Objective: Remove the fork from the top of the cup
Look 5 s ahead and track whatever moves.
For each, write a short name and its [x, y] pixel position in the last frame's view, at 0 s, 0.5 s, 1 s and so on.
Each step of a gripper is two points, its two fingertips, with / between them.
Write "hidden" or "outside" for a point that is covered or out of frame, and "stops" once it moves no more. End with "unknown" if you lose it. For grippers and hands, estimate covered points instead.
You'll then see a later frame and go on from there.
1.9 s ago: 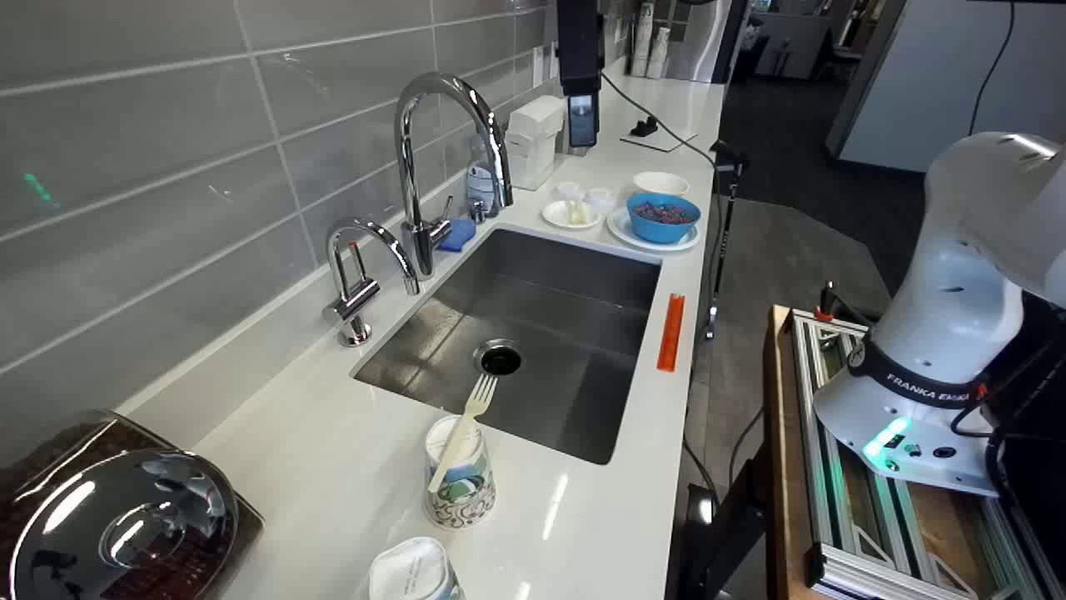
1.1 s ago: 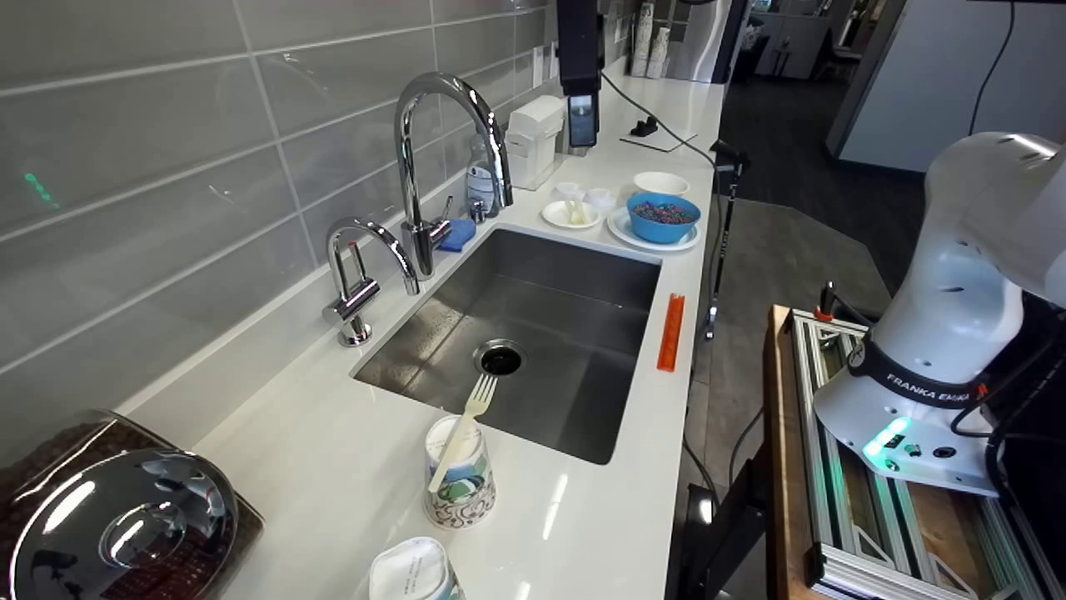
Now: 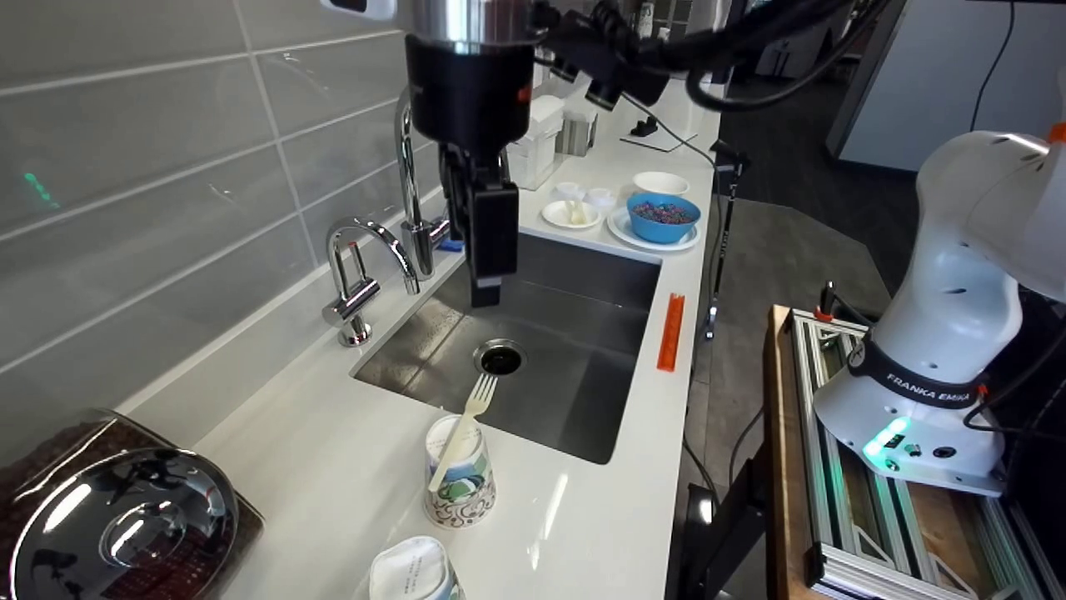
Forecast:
gripper: [460, 239]/[482, 300] [444, 270]/[473, 332] [416, 309]/[464, 371] [422, 376]/[487, 428] [418, 390]/[487, 437] [423, 398]/[493, 441] [424, 400]/[494, 443] [433, 417]/[501, 457] [441, 427]/[495, 459] [460, 442]/[474, 450] [463, 445]/[471, 450]

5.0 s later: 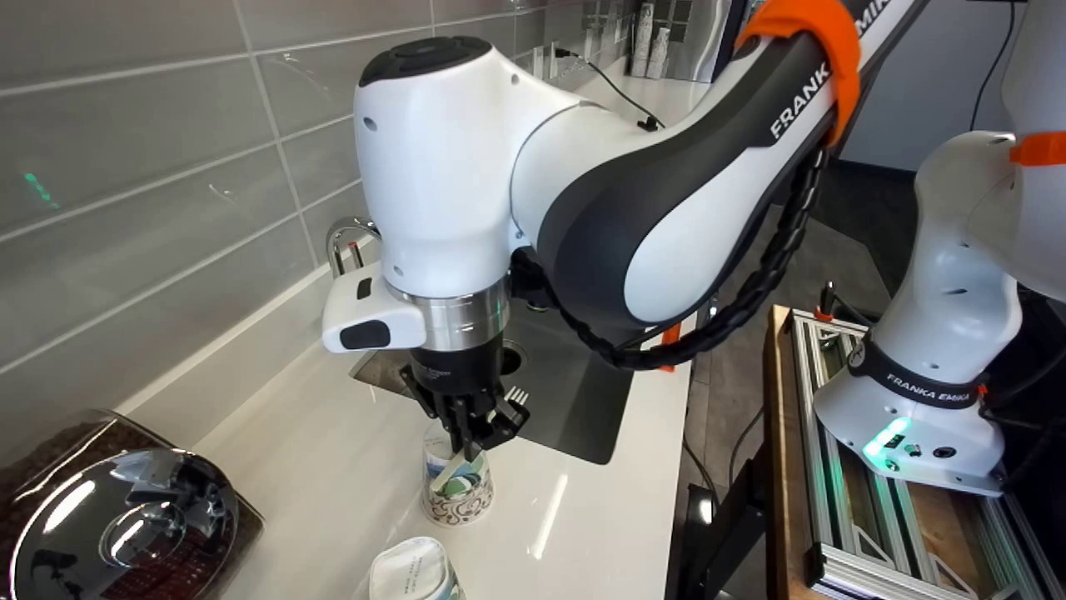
cream plastic fork: [476, 440] [461, 441] [457, 457] [446, 490] [437, 514] [430, 535] [424, 555] [424, 560] stops
gripper: [463, 445]/[471, 450] [443, 448]/[452, 454] [440, 464]/[450, 470] [427, 494]/[438, 500] [420, 535]/[432, 541] [403, 558]/[414, 565] [392, 569]/[402, 576] [383, 581]/[394, 588] [391, 579]/[402, 586] stops

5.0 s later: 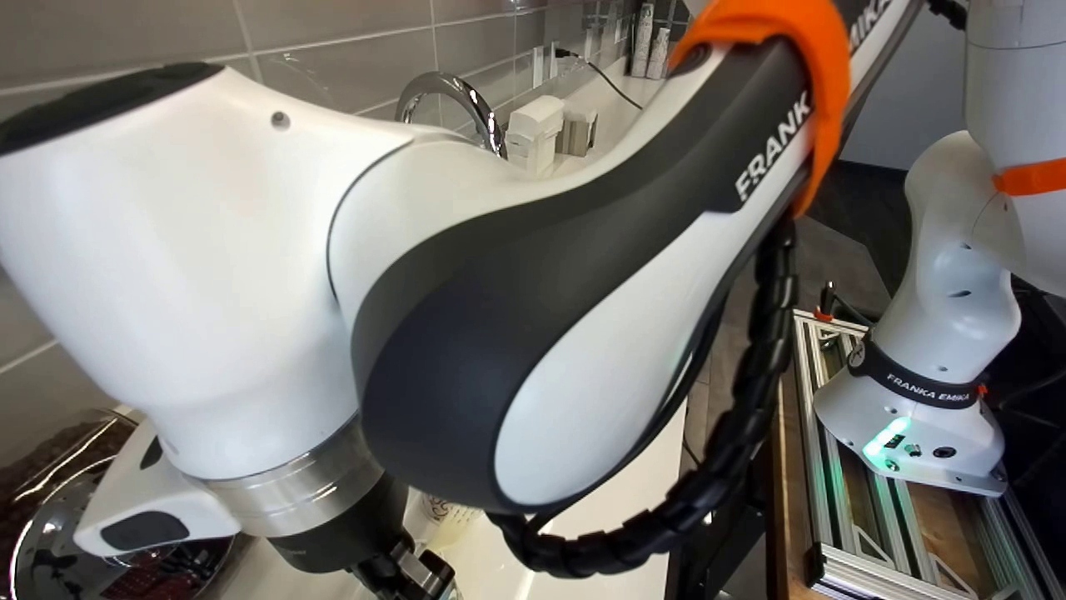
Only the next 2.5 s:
gripper: [393, 584]/[404, 591] [381, 579]/[409, 598] [354, 560]/outside [336, 526]/[412, 588] [333, 452]/[396, 522] [386, 356]/[437, 432]

